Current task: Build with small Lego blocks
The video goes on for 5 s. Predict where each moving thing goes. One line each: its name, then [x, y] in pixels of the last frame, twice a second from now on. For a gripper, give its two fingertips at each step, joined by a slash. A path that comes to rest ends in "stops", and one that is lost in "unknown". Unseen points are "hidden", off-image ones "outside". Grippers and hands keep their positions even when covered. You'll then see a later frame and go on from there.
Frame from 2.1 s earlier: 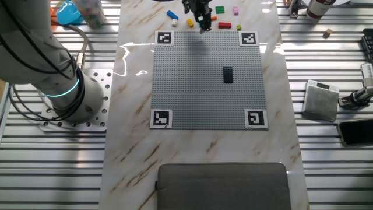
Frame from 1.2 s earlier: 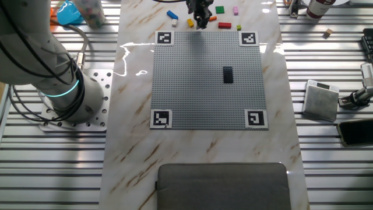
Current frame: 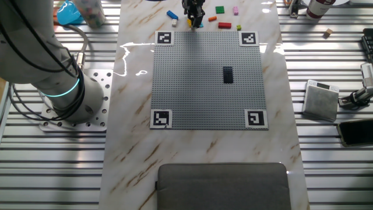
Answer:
yellow Lego brick: [190, 23] [189, 22] [189, 22] [190, 21] [198, 22] [204, 25] [210, 28] [216, 32] [217, 33] [219, 36] [221, 44]
gripper: [187, 14]/[193, 27] [186, 17]/[190, 25] [187, 19]/[190, 24] [188, 18]/[191, 24] [195, 19]/[199, 24] [207, 27]/[212, 31] [214, 31]/[220, 35] [214, 31]/[220, 35] [214, 31]/[220, 35] [214, 32]/[220, 36] [218, 46]/[225, 49]

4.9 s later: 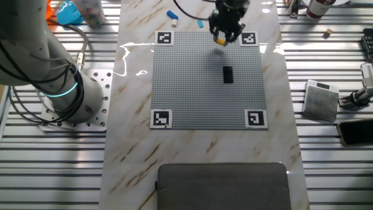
yellow Lego brick: [221, 41] [224, 56] [224, 57] [228, 62] [233, 71] [236, 77] [235, 77] [233, 77] stops
gripper: [215, 35]/[222, 39] [219, 50]/[226, 52] [220, 56]/[228, 58] [220, 56]/[228, 58] [226, 66]/[234, 68] [231, 76]/[239, 77] [232, 79]/[240, 79] [229, 77]/[237, 77] stops

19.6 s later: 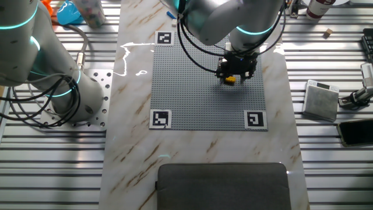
gripper: [223, 80]/[240, 80] [222, 76]/[239, 77] [224, 75]/[237, 77] [229, 73]/[233, 74] [233, 70]/[233, 70] [234, 69]/[234, 69] [231, 72]/[231, 72] [230, 72]/[230, 72] stops

